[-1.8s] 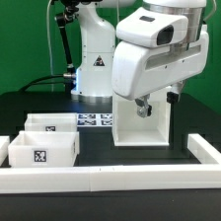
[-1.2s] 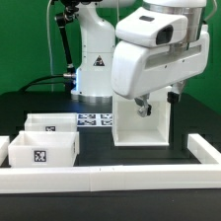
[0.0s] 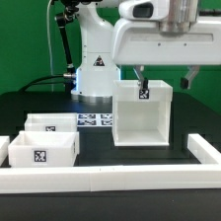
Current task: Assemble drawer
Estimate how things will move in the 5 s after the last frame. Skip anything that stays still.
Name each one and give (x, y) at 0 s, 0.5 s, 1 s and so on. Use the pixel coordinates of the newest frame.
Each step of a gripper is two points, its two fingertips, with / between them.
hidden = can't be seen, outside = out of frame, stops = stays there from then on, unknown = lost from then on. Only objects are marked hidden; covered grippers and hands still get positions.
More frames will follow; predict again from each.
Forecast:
large white drawer housing: (142, 113) (142, 113) (142, 113) (142, 113) (143, 113) (143, 114) (143, 115) (146, 122) (154, 129) (155, 129) (151, 128)
gripper: (147, 86)/(181, 86) (148, 75)/(180, 75) (150, 79)/(181, 78) (154, 89)/(183, 88) (159, 92)/(175, 92) (166, 92)/(168, 92) (165, 94)/(166, 93) (171, 100)/(173, 100) (181, 105)/(183, 105) (184, 105)/(186, 105) (182, 106)/(184, 106)

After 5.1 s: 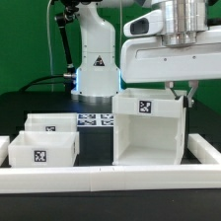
large white drawer housing: (150, 127) (154, 127) (160, 128) (168, 130) (180, 133) (181, 134) stops
gripper: (180, 106)/(182, 106) (181, 105)/(183, 105) (178, 108)/(180, 108) (182, 108)/(183, 108) (187, 114)/(188, 114) (189, 117)/(190, 117) (178, 109)/(198, 114) (168, 92)/(196, 95) (160, 93)/(193, 94) (152, 95)/(193, 92) (98, 95)/(138, 89)

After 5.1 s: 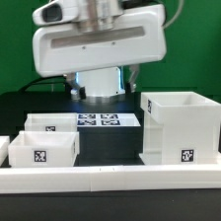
small white drawer with knob: (44, 150) (44, 150) (44, 150) (44, 150) (44, 150) (44, 150) (43, 150) (47, 149) (56, 147) (66, 148) (78, 150)
gripper: (87, 97)/(126, 92) (81, 103)/(120, 98) (57, 132)/(94, 129) (54, 140)/(91, 137) (54, 153)/(90, 151) (63, 153)/(84, 152) (72, 153)/(74, 153) (75, 150)/(77, 149) (76, 146)/(78, 146) (83, 147)/(85, 146) (81, 147)/(82, 147)

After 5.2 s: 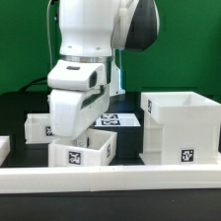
small white drawer with knob: (83, 151) (97, 151) (109, 152) (115, 152) (120, 152) (124, 152) (129, 152) (131, 152) (131, 153) (136, 152) (143, 152)
gripper: (83, 146)/(84, 145) (80, 148)/(80, 147) (97, 148)/(97, 147) (104, 148)/(103, 147) (106, 150)/(106, 149) (111, 151)/(110, 150) (115, 151)/(115, 150) (118, 151)/(118, 150) (116, 150)/(116, 149) (118, 150)/(117, 149) (126, 150)/(126, 149)

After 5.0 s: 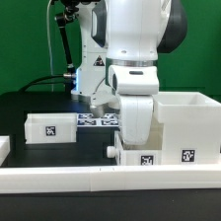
small white drawer with knob: (143, 152) (141, 153) (141, 153) (141, 153) (141, 153) (142, 153) (144, 153) (146, 153) (157, 153) (162, 153) (162, 153)
gripper: (126, 150)/(126, 149) (126, 150)/(125, 148) (126, 139)/(124, 129) (105, 138)/(104, 126) (96, 150)/(93, 136) (100, 162)/(97, 147) (118, 164)/(115, 148) (117, 164)/(115, 149) (133, 164)/(128, 148) stops

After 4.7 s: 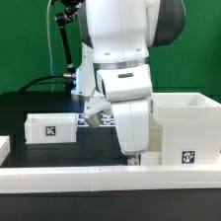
small white drawer with knob: (162, 153) (162, 153) (162, 153) (165, 153) (167, 153) (175, 152) stops
gripper: (133, 165)/(128, 149) (134, 164)/(129, 148) (133, 164)/(129, 149) (131, 165)/(127, 149) (137, 163)/(131, 148) (146, 162)/(139, 147) (112, 163)/(110, 149) (92, 146)/(94, 134) (85, 138)/(89, 127) (81, 138)/(94, 127) (69, 123)/(93, 117)

